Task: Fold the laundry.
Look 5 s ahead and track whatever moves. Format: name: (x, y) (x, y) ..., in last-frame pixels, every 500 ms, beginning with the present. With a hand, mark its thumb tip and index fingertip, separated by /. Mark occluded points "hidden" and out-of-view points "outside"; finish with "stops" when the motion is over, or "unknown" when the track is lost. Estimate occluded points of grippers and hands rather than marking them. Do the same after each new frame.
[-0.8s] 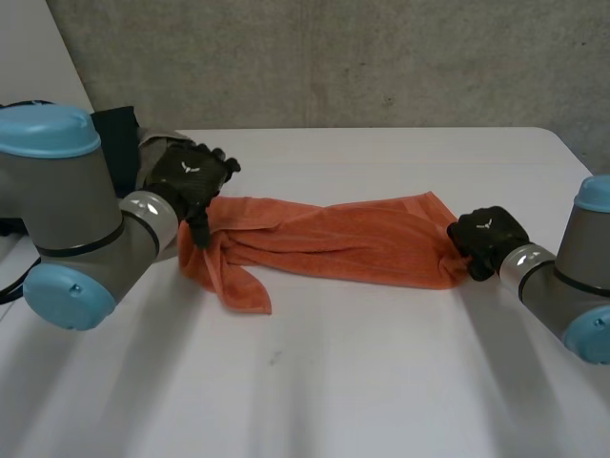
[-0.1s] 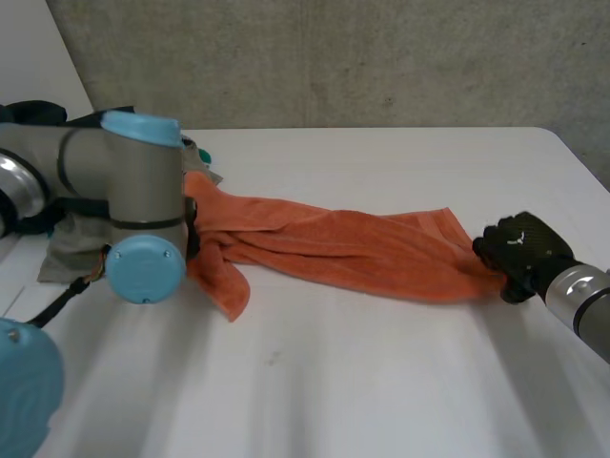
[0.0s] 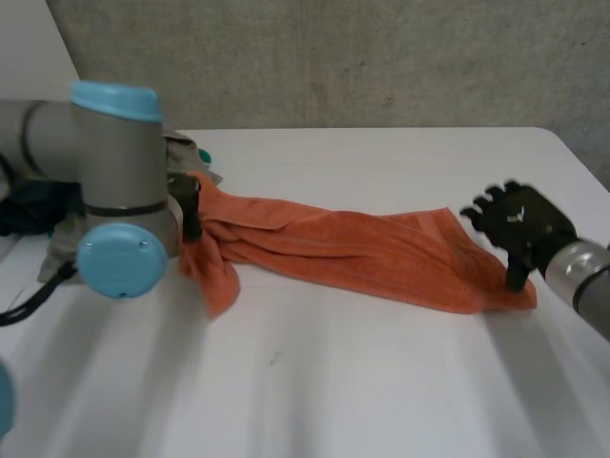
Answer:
orange towel: (345, 254) (345, 251) (329, 122) (324, 176) (319, 222) (319, 233) (316, 231) (338, 228) (359, 223) (369, 171) (342, 51)
left robot hand: (193, 237)/(197, 188) (178, 207)/(197, 180) (174, 91)/(191, 55) (188, 191)/(202, 158) (195, 269)/(207, 239) (176, 254)/(189, 229) (172, 224)/(187, 198) (154, 233)/(172, 207) (148, 220)/(169, 195) (169, 114)/(188, 95) (119, 61)/(140, 49)
right robot hand: (515, 288)/(462, 212) (372, 251)/(317, 190) (460, 11)/(451, 0) (446, 145)/(435, 127) (438, 256)/(420, 224) (446, 265)/(403, 206) (414, 233)/(368, 205) (520, 254)/(483, 232) (600, 244)/(573, 225) (580, 118)/(563, 93) (572, 86)/(563, 60)

